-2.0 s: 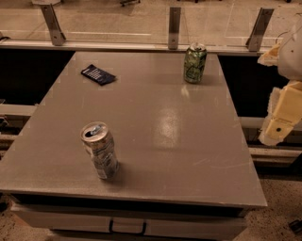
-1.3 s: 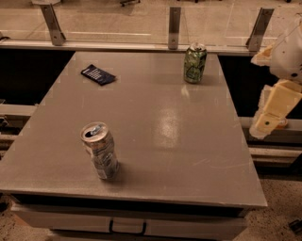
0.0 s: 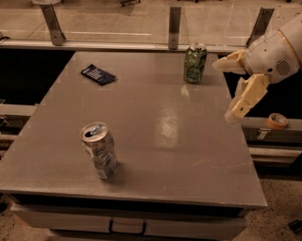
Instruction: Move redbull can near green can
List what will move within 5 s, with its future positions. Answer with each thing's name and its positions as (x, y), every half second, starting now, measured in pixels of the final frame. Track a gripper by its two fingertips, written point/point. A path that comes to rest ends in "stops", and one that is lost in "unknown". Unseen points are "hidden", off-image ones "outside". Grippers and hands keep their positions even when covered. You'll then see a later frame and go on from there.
silver Red Bull can: (101, 151) (101, 151) (101, 151) (101, 151) (101, 151) (100, 152) (99, 154) (117, 141) (156, 110) (154, 109) (166, 98)
robot gripper: (229, 120)/(214, 65) (223, 126)/(208, 69) (199, 141)/(185, 80) (166, 161)/(153, 94) (142, 180)/(131, 108) (120, 189)/(114, 124) (91, 182)/(97, 140) (107, 160)/(111, 130) (144, 125)/(151, 99) (142, 125)/(149, 98) (153, 112)/(162, 88)

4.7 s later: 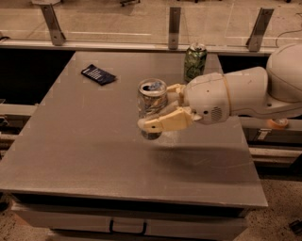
silver Red Bull can: (152, 108) (173, 92) (189, 76) (199, 64) (201, 61) (204, 62) (208, 63) (213, 64) (213, 68) stops
robot gripper: (140, 124)/(147, 97) (160, 105)/(169, 83) (176, 88)/(186, 67) (185, 75)/(196, 55) (186, 72)/(197, 53) (191, 72)/(202, 54) (195, 71)/(206, 56) (200, 72)/(211, 57) (201, 74)/(211, 61) (197, 84)/(215, 58) (197, 89)/(222, 57)

